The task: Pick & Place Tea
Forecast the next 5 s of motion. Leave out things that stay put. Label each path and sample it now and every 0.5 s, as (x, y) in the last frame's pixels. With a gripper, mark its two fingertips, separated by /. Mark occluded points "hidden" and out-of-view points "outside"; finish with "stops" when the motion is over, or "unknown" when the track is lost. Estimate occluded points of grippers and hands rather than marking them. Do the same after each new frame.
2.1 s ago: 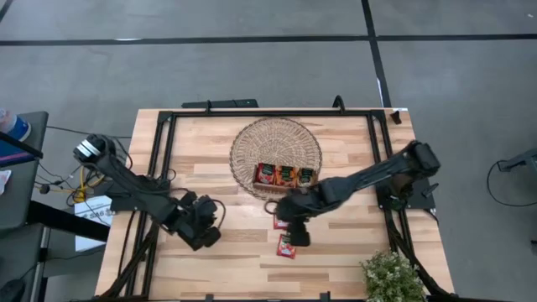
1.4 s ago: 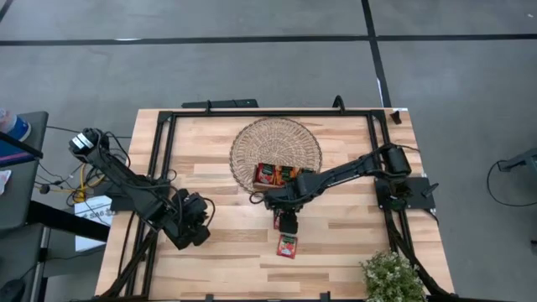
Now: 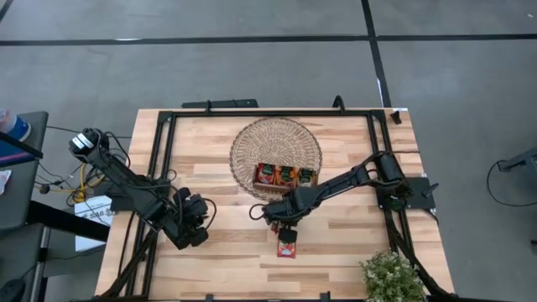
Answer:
red tea packet: (279, 222) hidden (259, 197) (257, 193) (256, 190) (257, 188) (258, 186) (259, 184) (261, 180) (264, 175) (266, 174)
robot's left gripper: (207, 214)/(208, 217) (211, 218)/(212, 221) (234, 203)/(234, 206) (243, 186)/(244, 189) (244, 176)/(249, 182) (248, 178)/(253, 184) (251, 180)/(253, 183) (252, 181)/(252, 181) (251, 173)/(251, 173) (264, 176)/(264, 176) (265, 172)/(265, 172)
robot's right gripper: (288, 220)/(288, 220) (281, 209)/(281, 209) (266, 189)/(266, 189) (263, 185)/(263, 185) (263, 183)/(263, 183) (260, 182)/(260, 182) (259, 181)/(259, 181) (259, 181)/(259, 181) (271, 180)/(270, 170) (297, 195)/(298, 182) (302, 197)/(305, 184)

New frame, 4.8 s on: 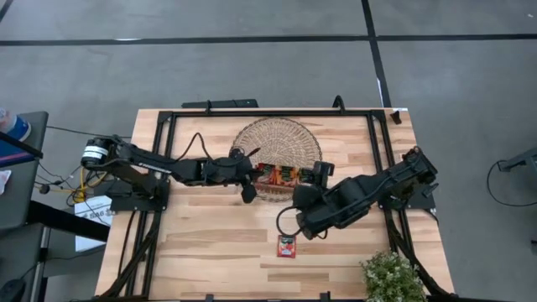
robot's left gripper: (264, 174)/(264, 174) (266, 169)/(266, 169) (267, 170)/(267, 170) (264, 168)/(264, 168) (265, 168)/(265, 168) (265, 167)/(266, 168) (265, 160)/(267, 166) (247, 196)/(247, 202) (231, 201)/(233, 207) (226, 199)/(228, 205) (224, 198)/(227, 204)
robot's right gripper: (301, 195)/(304, 182) (302, 197)/(304, 184) (302, 197)/(304, 184) (302, 198)/(304, 185) (302, 197)/(304, 184) (301, 197)/(304, 184) (302, 198)/(304, 185) (301, 225)/(299, 212) (292, 243)/(291, 231) stops

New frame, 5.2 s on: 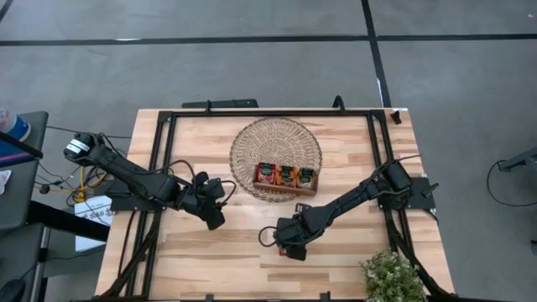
red tea packet: (288, 244) hidden hidden hidden hidden hidden hidden hidden hidden (274, 190) (267, 188)
robot's left gripper: (224, 197)/(227, 204) (225, 196)/(228, 203) (226, 196)/(229, 203) (227, 196)/(230, 203) (228, 197)/(230, 203) (228, 196)/(230, 203) (228, 196)/(230, 203) (236, 198)/(238, 205) (254, 195)/(256, 200) (260, 176)/(262, 179) (257, 175)/(260, 178)
robot's right gripper: (294, 238)/(296, 228) (302, 230)/(304, 223) (304, 226)/(304, 226) (305, 221)/(305, 221) (300, 230)/(301, 225) (301, 231)/(305, 218) (307, 226)/(308, 224) (304, 213)/(304, 213) (285, 188)/(285, 188) (277, 181)/(277, 181) (269, 178)/(269, 178)

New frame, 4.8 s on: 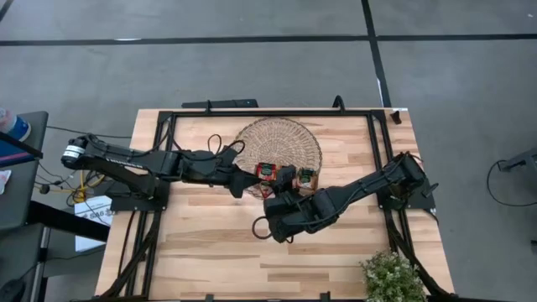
red tea packet: (268, 188) (266, 187) (266, 187) (262, 187) (259, 186) (263, 180) (267, 174) stops
robot's left gripper: (258, 176)/(261, 179) (257, 173)/(260, 176) (256, 178)/(259, 182) (256, 173)/(260, 177) (258, 172)/(258, 173) (256, 172)/(256, 172) (264, 166)/(264, 166) (264, 162)/(264, 162) (268, 169)/(268, 169) (263, 165)/(263, 165) (262, 163)/(262, 163)
robot's right gripper: (270, 180)/(270, 180) (267, 178)/(267, 178) (268, 178)/(268, 178) (265, 178)/(265, 178) (263, 181)/(263, 181) (264, 183)/(264, 181) (295, 178)/(297, 169) (307, 198)/(309, 189) (316, 212)/(318, 203) (316, 212)/(318, 204) (312, 209)/(314, 201)

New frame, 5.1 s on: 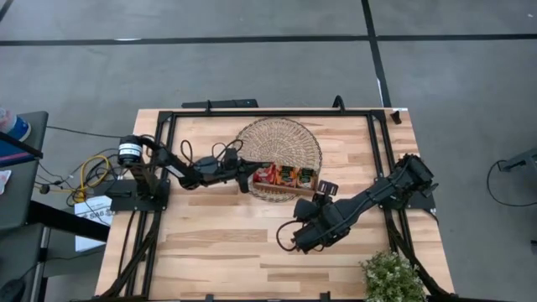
robot's left gripper: (262, 164)/(262, 164) (265, 166)/(265, 166) (265, 167)/(265, 167) (265, 166)/(265, 166) (265, 166)/(265, 166) (265, 166)/(266, 169) (265, 161)/(266, 167) (275, 167)/(277, 172) (271, 163)/(273, 168) (268, 166)/(271, 172) (259, 158)/(262, 164)

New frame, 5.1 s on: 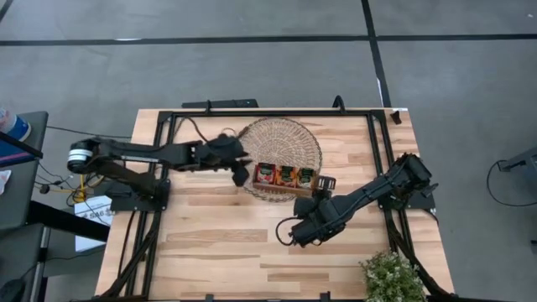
robot's left gripper: (252, 155)/(255, 161) (230, 153)/(232, 158) (223, 158)/(225, 162) (224, 163)/(223, 168) (221, 170)/(219, 175) (209, 166)/(206, 171) (208, 153)/(209, 159) stops
robot's right gripper: (314, 204)/(316, 196) (325, 174)/(328, 166) (333, 182)/(336, 176) (348, 194)/(345, 186) (352, 195)/(348, 188) (355, 193)/(350, 187) (345, 179)/(344, 173) (346, 178)/(346, 171) (339, 185)/(338, 179) stops

